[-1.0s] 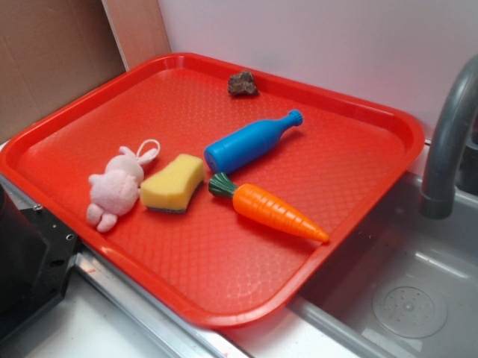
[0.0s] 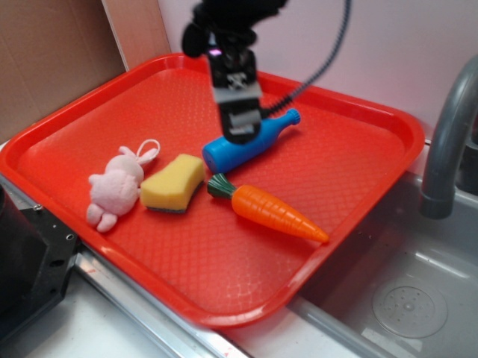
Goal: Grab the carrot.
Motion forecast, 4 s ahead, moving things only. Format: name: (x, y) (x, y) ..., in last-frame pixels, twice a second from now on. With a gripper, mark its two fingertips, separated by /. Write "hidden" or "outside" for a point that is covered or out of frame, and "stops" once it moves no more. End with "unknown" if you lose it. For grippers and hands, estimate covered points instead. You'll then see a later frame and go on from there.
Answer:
orange toy carrot: (267, 210) (267, 210) (267, 210) (268, 210) (269, 210) (255, 164) (146, 51) (72, 35) (28, 25)
robot's right gripper: (235, 80)/(248, 121) (241, 167)/(204, 214) (230, 177)/(181, 215) (252, 179)/(205, 218) (287, 193)/(242, 229) (265, 170)/(234, 198) (144, 58)/(128, 88) (37, 46)/(45, 63) (21, 31)/(40, 37)

